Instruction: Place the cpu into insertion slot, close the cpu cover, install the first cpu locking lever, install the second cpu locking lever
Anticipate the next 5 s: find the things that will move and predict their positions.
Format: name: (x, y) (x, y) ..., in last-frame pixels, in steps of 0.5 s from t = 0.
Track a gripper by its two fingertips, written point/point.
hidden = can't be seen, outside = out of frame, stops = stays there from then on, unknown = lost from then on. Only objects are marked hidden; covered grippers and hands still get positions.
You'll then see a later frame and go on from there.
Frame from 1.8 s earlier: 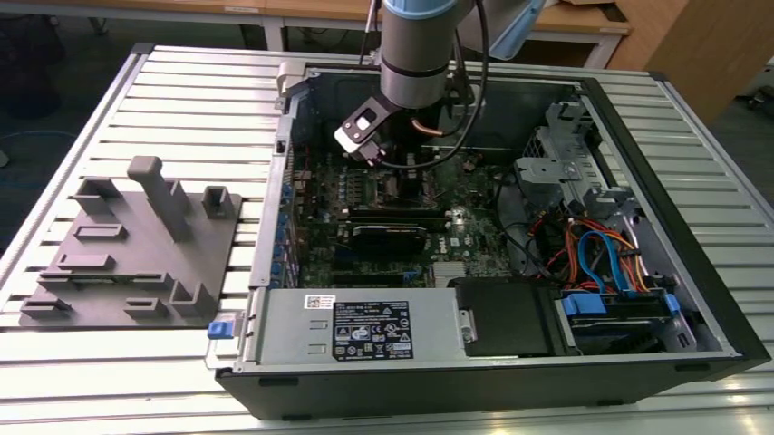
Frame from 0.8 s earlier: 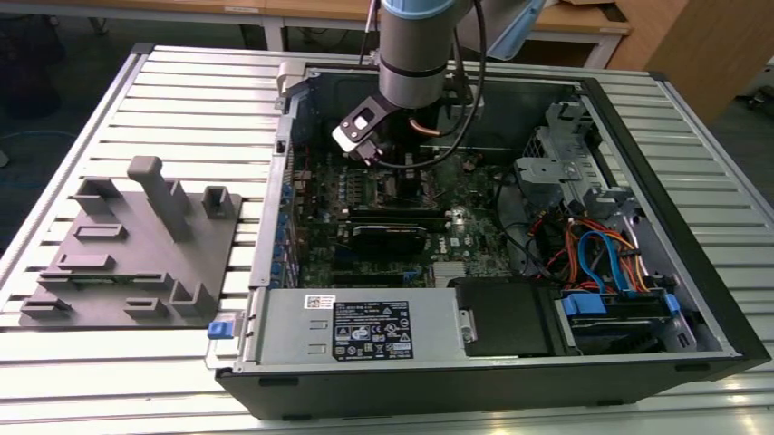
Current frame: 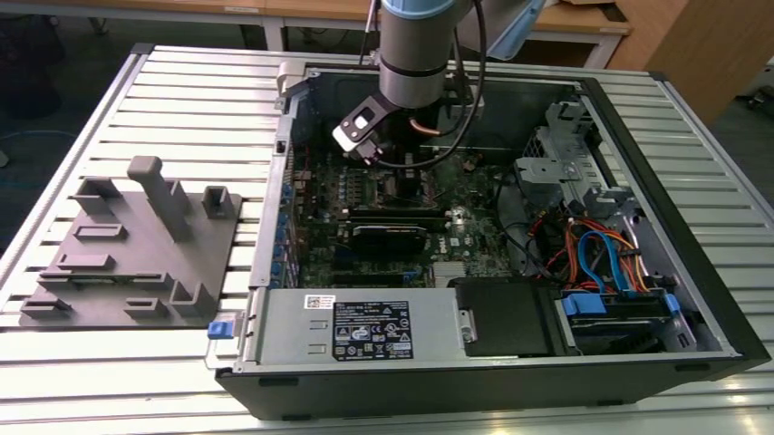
gripper: (401, 206)/(399, 184) (401, 207)/(399, 185) (401, 207)/(399, 185) (401, 207)/(399, 185) (402, 208)/(399, 183) (402, 207)/(399, 183) (402, 205)/(400, 180) (402, 202)/(400, 178) (403, 199)/(400, 176) (402, 194)/(401, 182) (402, 189)/(401, 187)

